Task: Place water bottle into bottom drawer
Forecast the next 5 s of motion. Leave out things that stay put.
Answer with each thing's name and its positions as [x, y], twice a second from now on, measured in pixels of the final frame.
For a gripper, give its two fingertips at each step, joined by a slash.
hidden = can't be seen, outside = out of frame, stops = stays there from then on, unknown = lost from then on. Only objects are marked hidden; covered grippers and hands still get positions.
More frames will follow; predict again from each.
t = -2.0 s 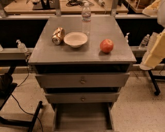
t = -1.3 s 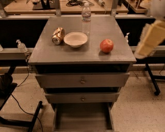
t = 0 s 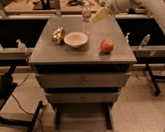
clear plastic water bottle: [86, 19] [86, 19] [86, 19] [86, 19] [86, 19] [86, 19] [85, 20] [83, 19] [88, 15] [95, 10] [95, 5]
robot gripper with yellow fingers: [91, 21]/[99, 9] [86, 19]/[95, 8] [81, 16]/[90, 7] [76, 14]/[86, 7] [73, 13]/[84, 6] [72, 13]/[83, 7] [75, 13]/[84, 9] [77, 12]/[84, 10] [83, 8]/[89, 7] [92, 2]/[97, 2] [91, 0]/[97, 0]

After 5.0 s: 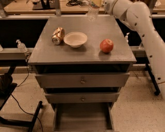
clear plastic water bottle: [95, 5] [93, 6] [88, 7] [82, 14] [85, 20] [91, 29] [101, 40] [100, 45] [100, 56] [93, 82] [90, 98]
robot gripper with yellow fingers: [91, 0]/[97, 0] [90, 0]/[95, 0] [85, 0]/[90, 0] [80, 6]/[86, 0] [84, 13]/[90, 5] [90, 24]/[97, 13] [99, 37]/[107, 24] [98, 42]/[106, 30] [100, 54]/[104, 42] [92, 83]/[95, 68] [88, 100]/[89, 85]

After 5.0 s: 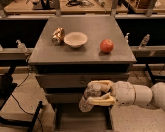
clear plastic water bottle: [90, 98] [94, 101] [101, 107] [104, 112] [100, 113] [97, 115] [95, 119] [95, 117] [93, 114] [90, 112] [89, 112]
robot gripper with yellow fingers: [88, 100]/[89, 85] [90, 102]/[91, 88] [97, 109]/[98, 96] [101, 114]/[102, 102] [98, 114]/[99, 103] [95, 115]/[97, 106] [93, 119]/[96, 110] [93, 118]/[96, 109] [90, 115]/[93, 107] [87, 113]/[90, 105] [86, 113]/[89, 106]

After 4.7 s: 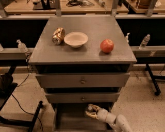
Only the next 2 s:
clear plastic water bottle: [89, 112] [89, 113] [89, 113] [90, 116] [91, 118]
robot gripper with yellow fingers: [86, 112]/[89, 105] [86, 113]/[89, 106] [86, 114]/[88, 107] [86, 117]/[89, 109] [87, 119]/[89, 111]

